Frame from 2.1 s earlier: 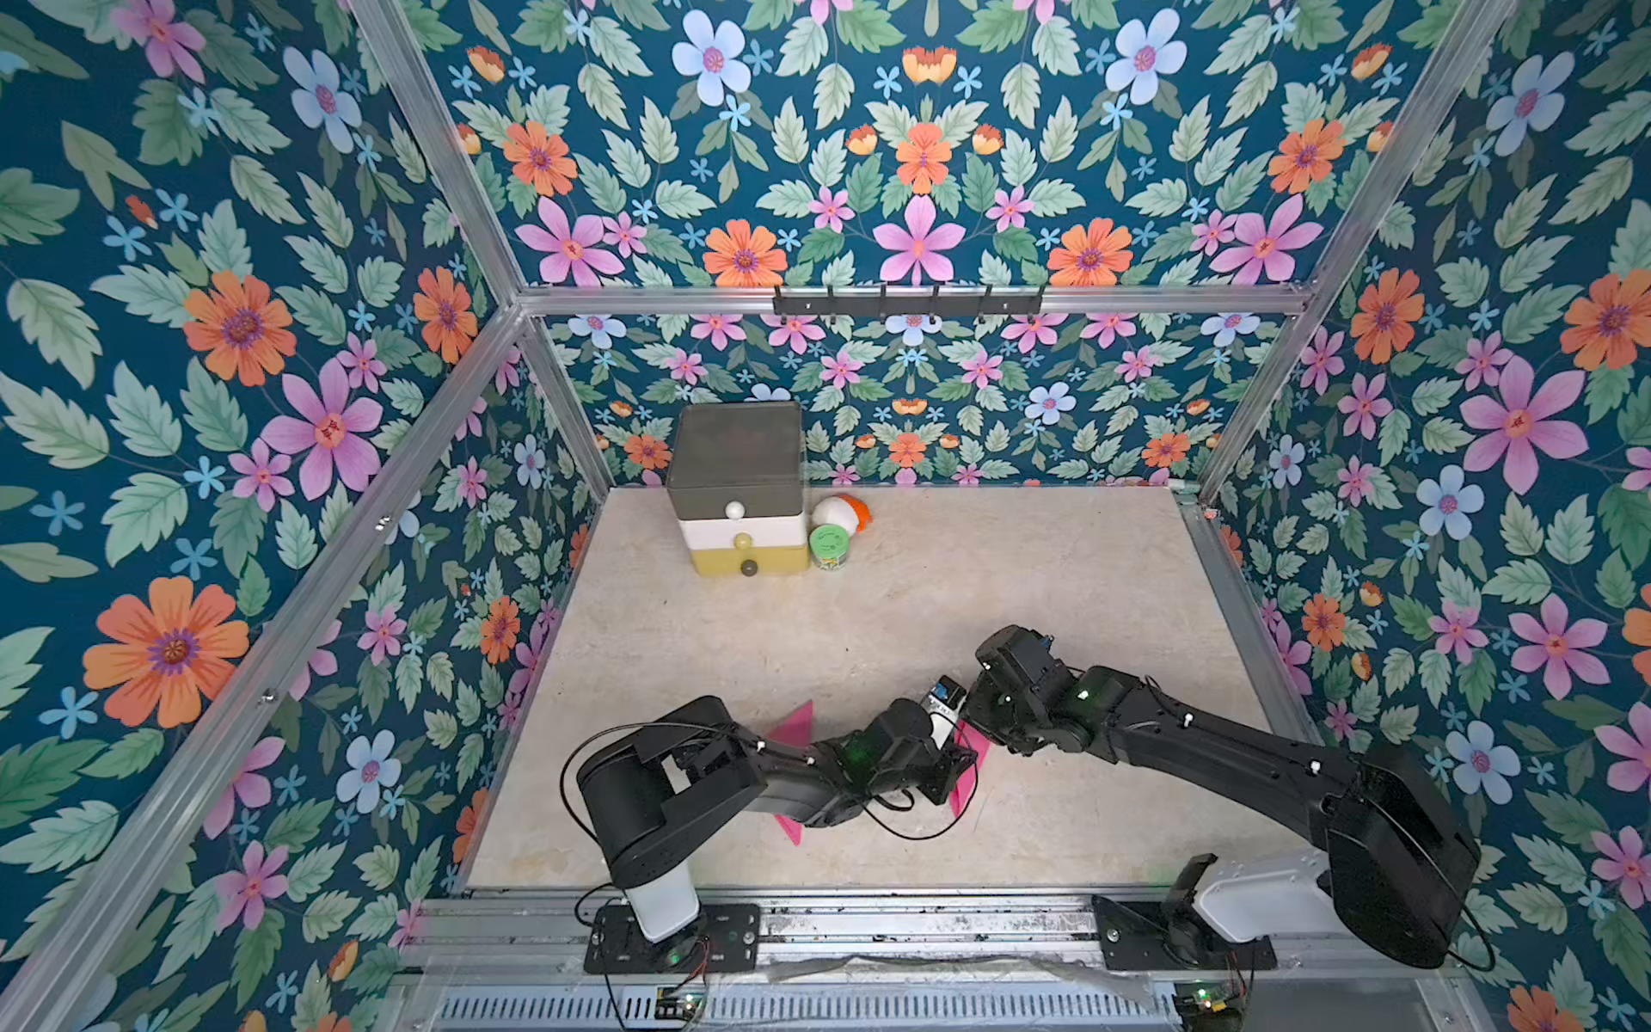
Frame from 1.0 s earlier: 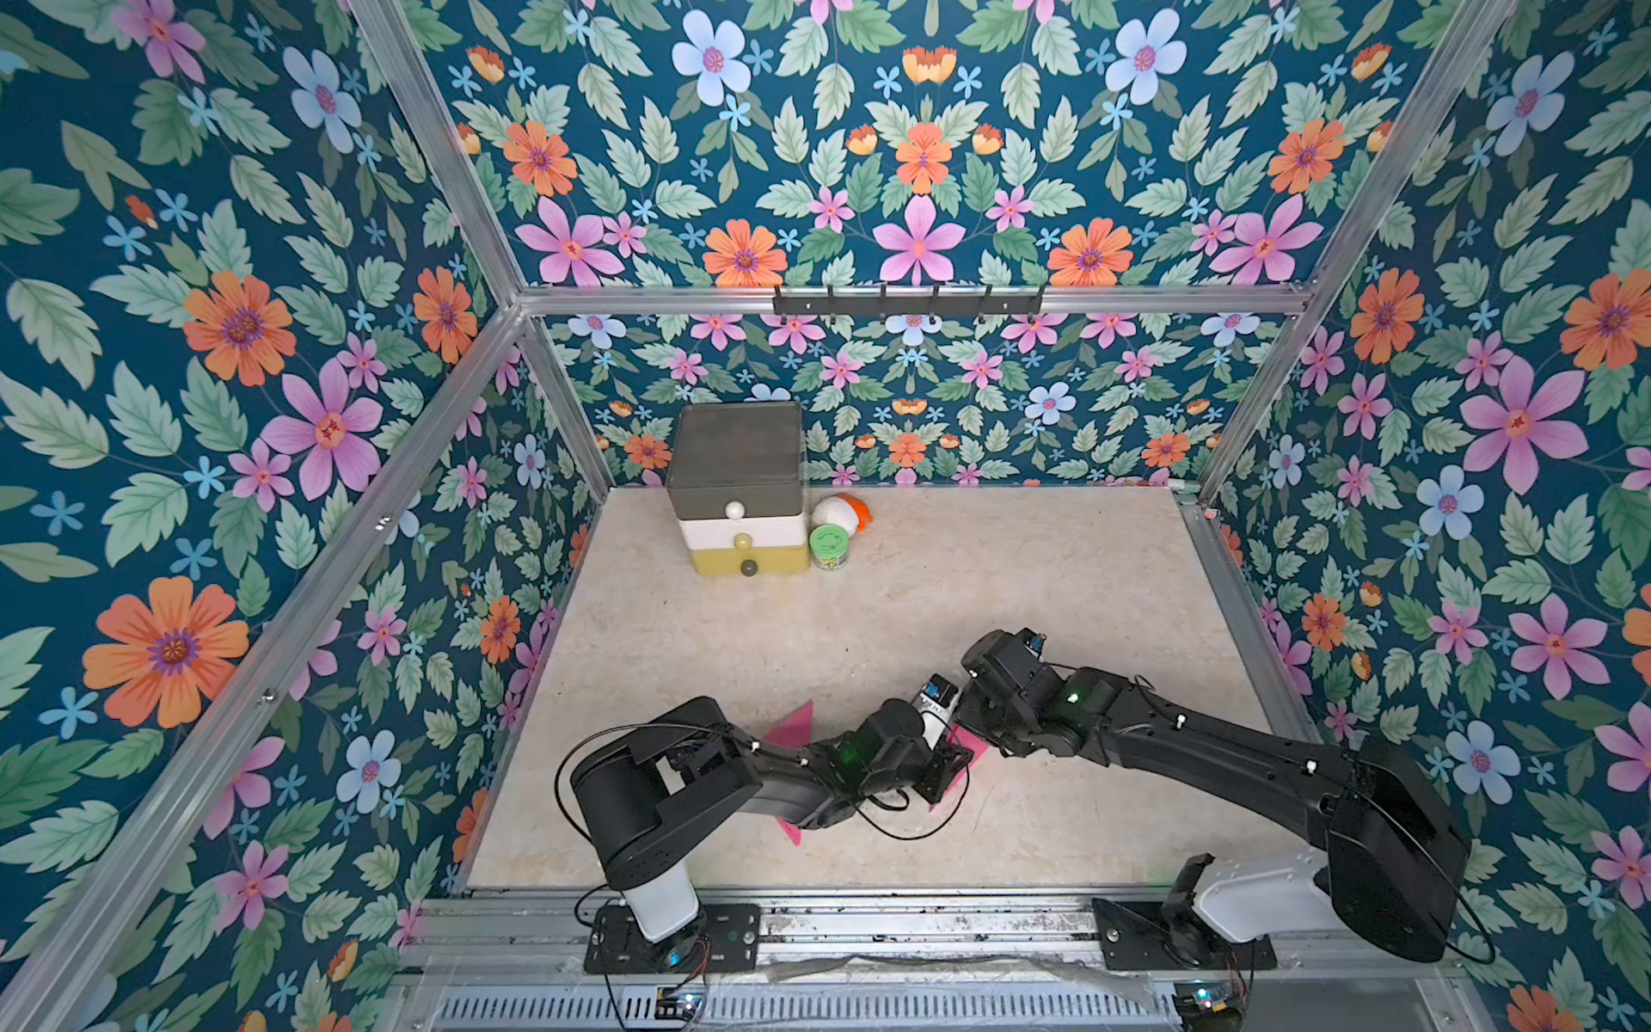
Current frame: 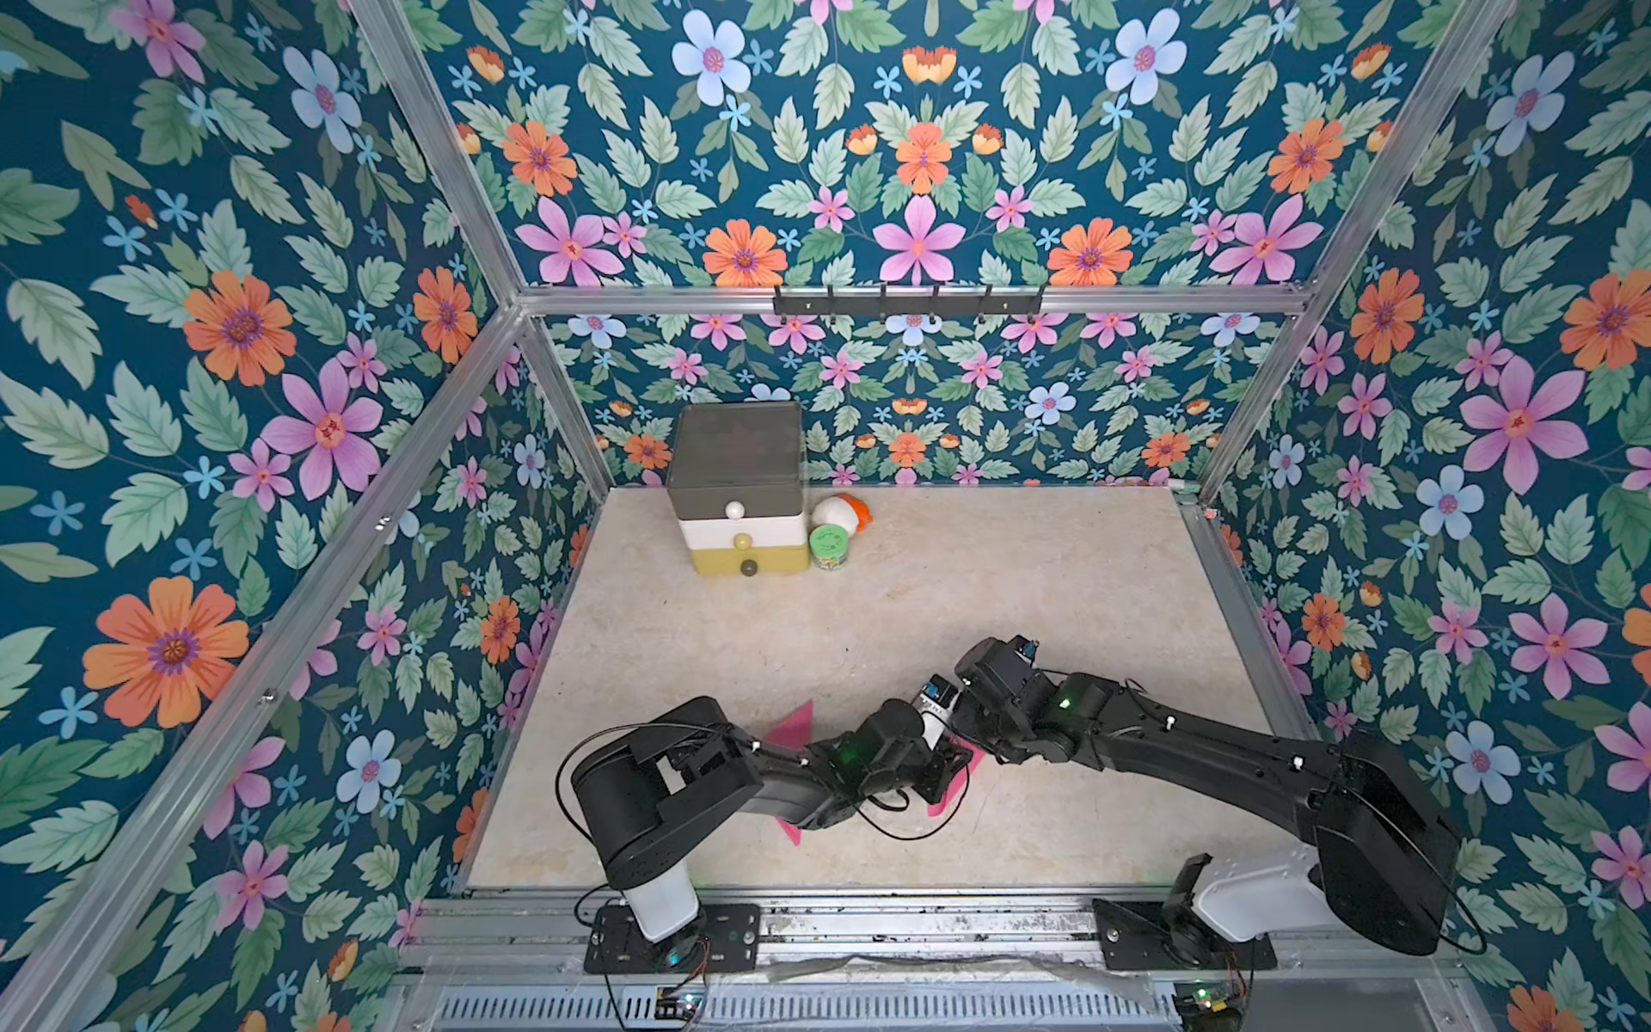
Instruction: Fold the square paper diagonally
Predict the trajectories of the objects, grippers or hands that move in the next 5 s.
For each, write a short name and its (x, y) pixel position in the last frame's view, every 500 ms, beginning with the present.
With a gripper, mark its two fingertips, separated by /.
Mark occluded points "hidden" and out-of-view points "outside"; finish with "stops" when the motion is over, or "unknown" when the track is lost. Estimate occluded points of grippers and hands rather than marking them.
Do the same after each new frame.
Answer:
pink folded paper: (947, 769) (949, 769) (991, 761) (991, 798) (969, 825) (961, 831) (962, 827) (979, 797) (977, 785) stops
left gripper: (970, 753)/(954, 774) (967, 751)/(952, 771) (993, 761)/(980, 771) (989, 794)/(979, 802) (967, 814)/(959, 824) (960, 818)/(952, 828) (964, 818)/(956, 828) (963, 746)/(951, 758) (987, 736)/(974, 755) (987, 748)/(976, 769) (977, 761)/(968, 778)
right gripper: (947, 728)/(957, 740) (949, 728)/(960, 740) (993, 671)/(1006, 704) (989, 709)/(1019, 759) (969, 748)/(980, 787) (959, 768)/(973, 800) (959, 771)/(975, 800) (987, 759)/(1000, 783) stops

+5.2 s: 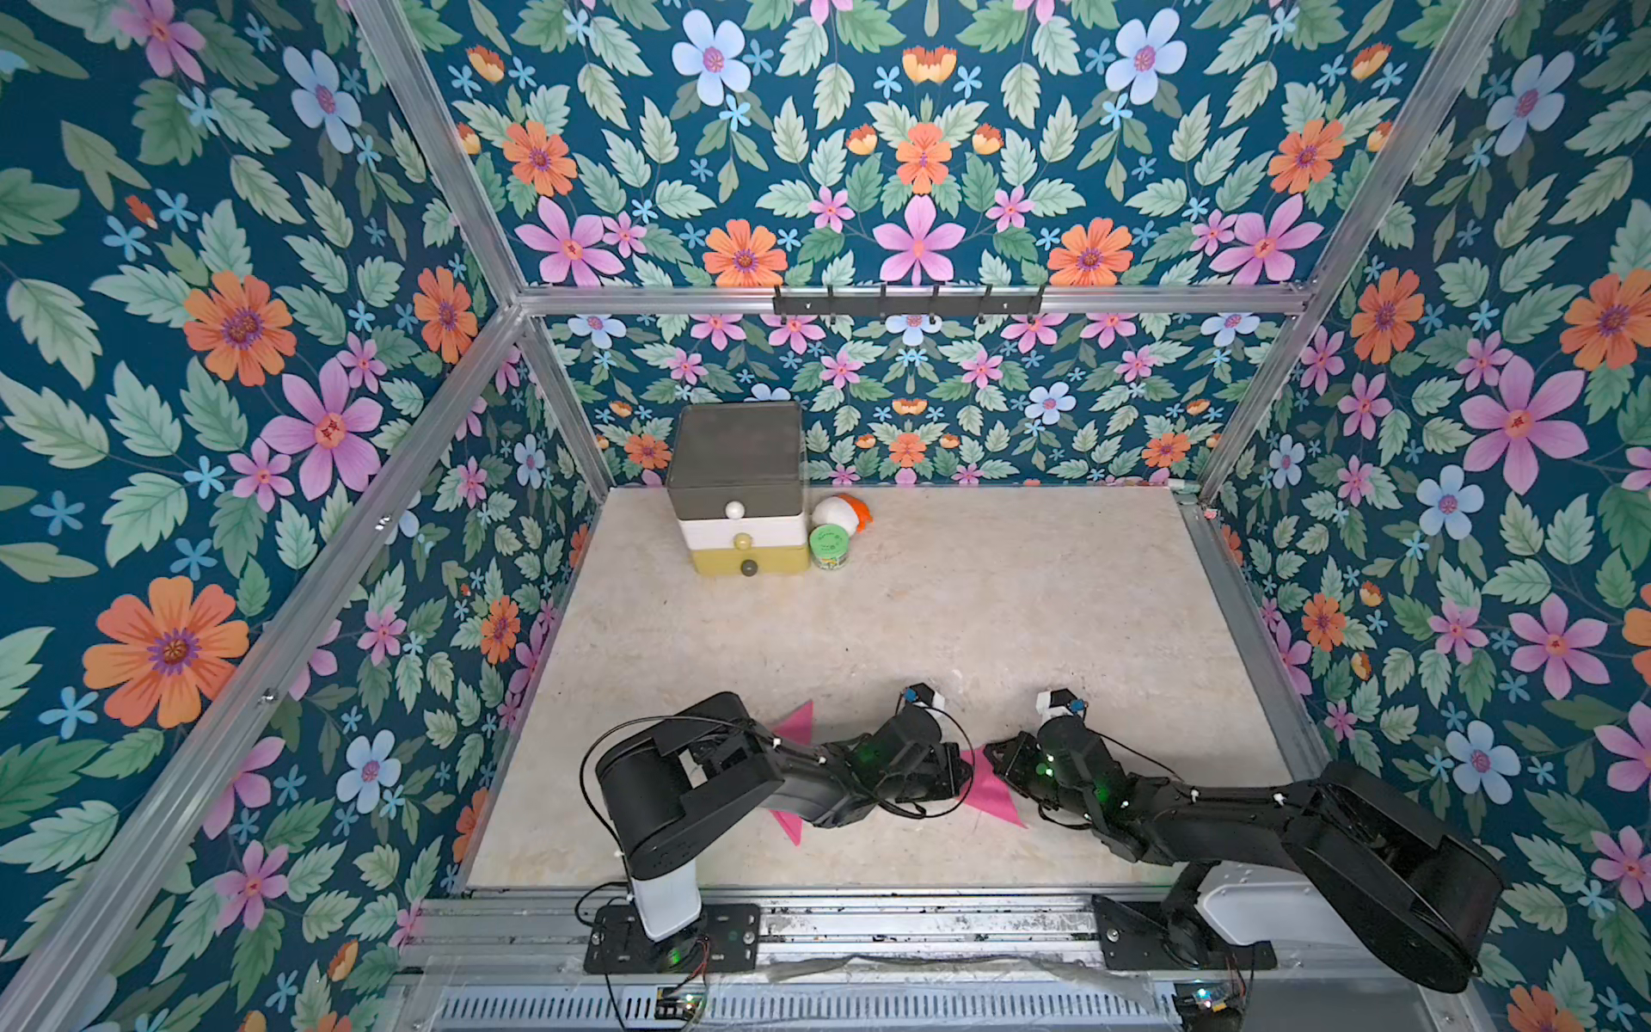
left gripper: (973, 766)/(965, 782) (924, 761)/(918, 777) (920, 759)/(915, 777) (951, 760)/(946, 777) stops
right gripper: (985, 748)/(996, 771) (985, 751)/(998, 774) (988, 750)/(998, 773) (988, 748)/(998, 771) (988, 748)/(998, 771) (997, 744)/(1008, 769) (999, 748)/(1008, 775) (983, 771)/(992, 793) (990, 789)/(1000, 809) (997, 807)/(1009, 825) (987, 806)/(997, 824)

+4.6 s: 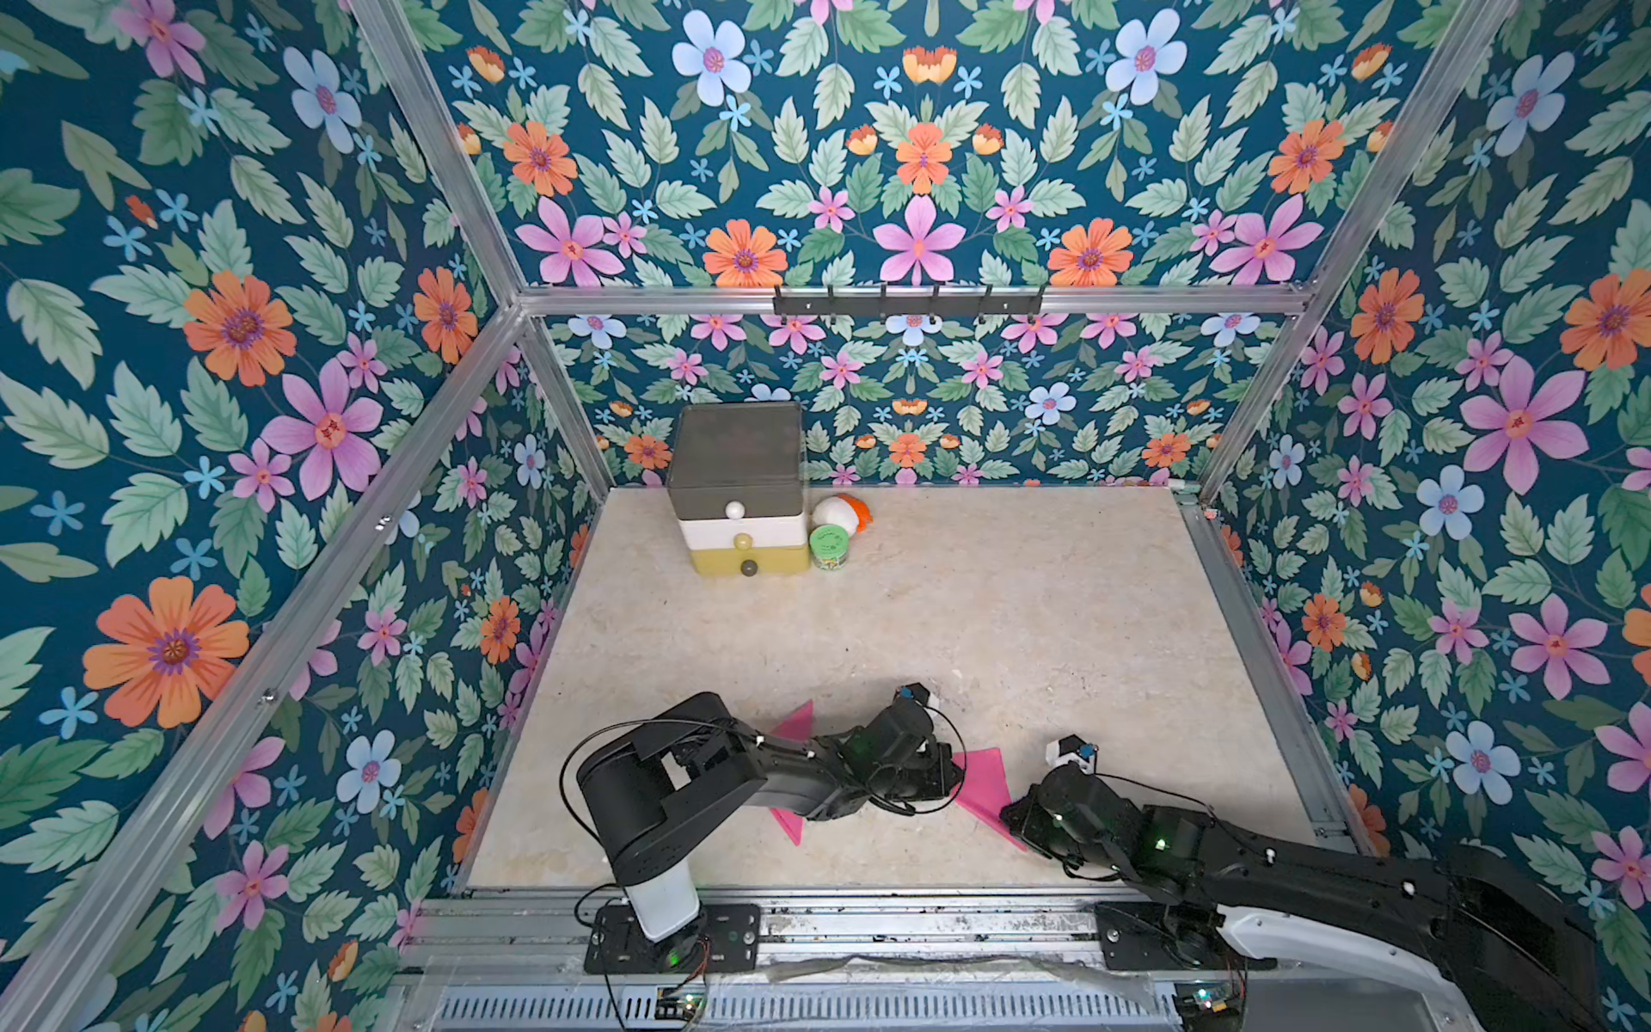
right gripper: (1001, 813)/(1014, 831) (982, 803)/(991, 821) (962, 793)/(968, 811) (965, 810)/(971, 829) (971, 832)/(979, 853) (988, 838)/(995, 858) (998, 830)/(1003, 850) (989, 816)/(997, 834) (1002, 828)/(1008, 847) (1015, 840)/(1020, 860) (1025, 847)/(1030, 868)

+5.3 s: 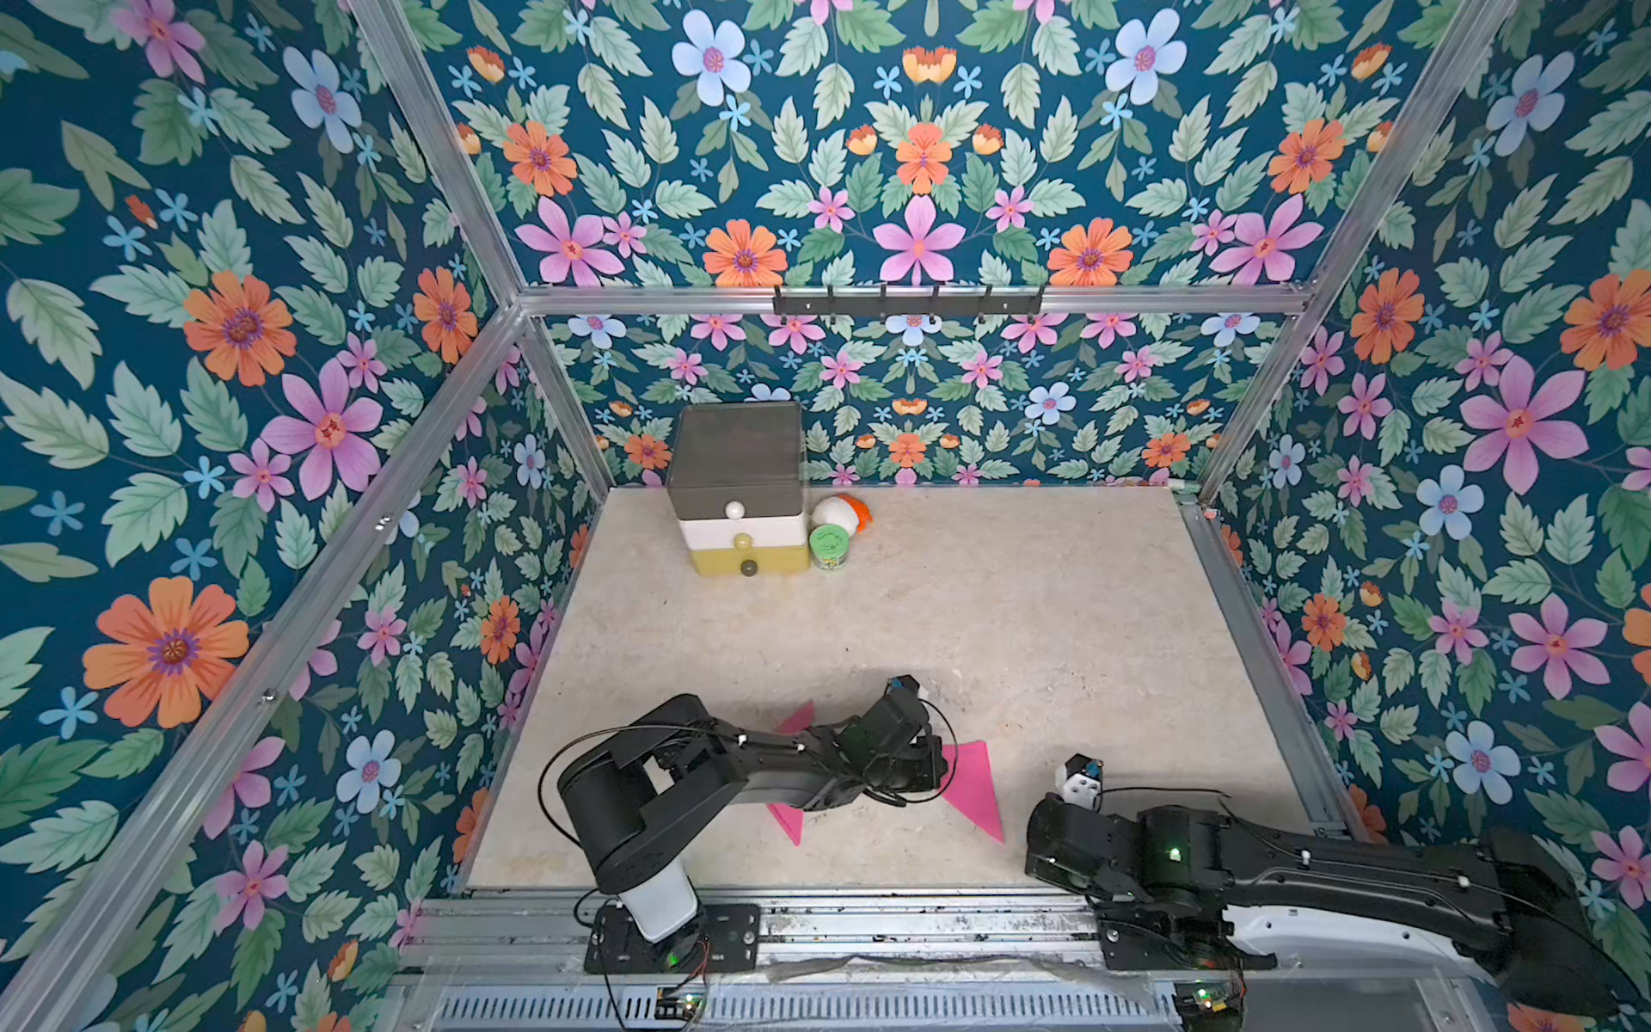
pink folded paper: (967, 782) (949, 777) (942, 777) (935, 777) (927, 777) (919, 777) (920, 781) (921, 784) (925, 782) (924, 782) (913, 772)
left gripper: (949, 761)/(942, 777) (926, 730)/(918, 751) (932, 749)/(924, 767) (938, 768)/(930, 784) (924, 781)/(916, 797) (905, 793)/(898, 810) (927, 785)/(917, 805) (932, 797)/(924, 816) (927, 818)/(919, 838) (928, 834)/(918, 852) (881, 840)/(876, 863)
right gripper: (1029, 849)/(1035, 869) (954, 836)/(960, 854) (951, 809)/(959, 825) (947, 782)/(957, 795) (946, 778)/(956, 790) (945, 779)/(955, 792) (946, 779)/(957, 792) (947, 777)/(957, 790) (942, 774)/(953, 787) (942, 772)/(952, 785) (933, 757)/(944, 770)

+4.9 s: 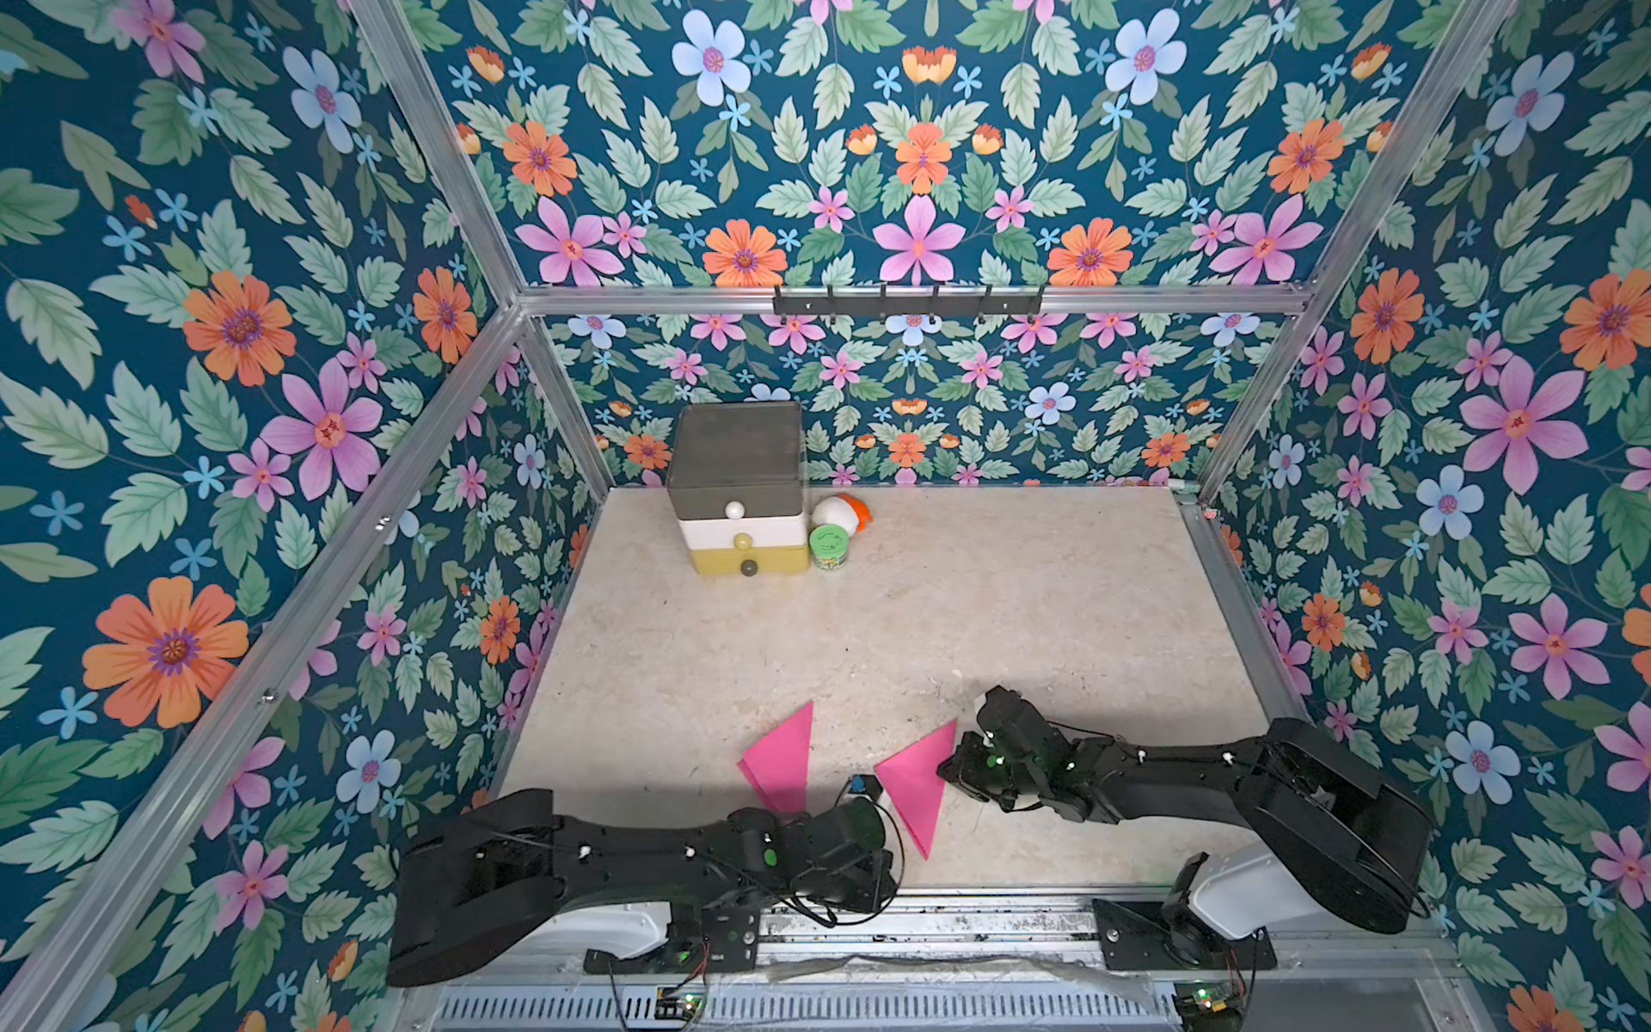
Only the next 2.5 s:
pink folded paper: (916, 779) (903, 746) stops
left gripper: (893, 867)/(887, 890) (836, 730)/(828, 753) (694, 614)/(797, 573) (583, 676)/(655, 642) (624, 648)/(697, 624) (635, 632)/(709, 617)
right gripper: (936, 764)/(947, 777) (921, 730)/(931, 743) (1006, 599)/(1006, 653) (1189, 694)/(1241, 668) (1132, 663)/(1158, 619) (1132, 663)/(1156, 619)

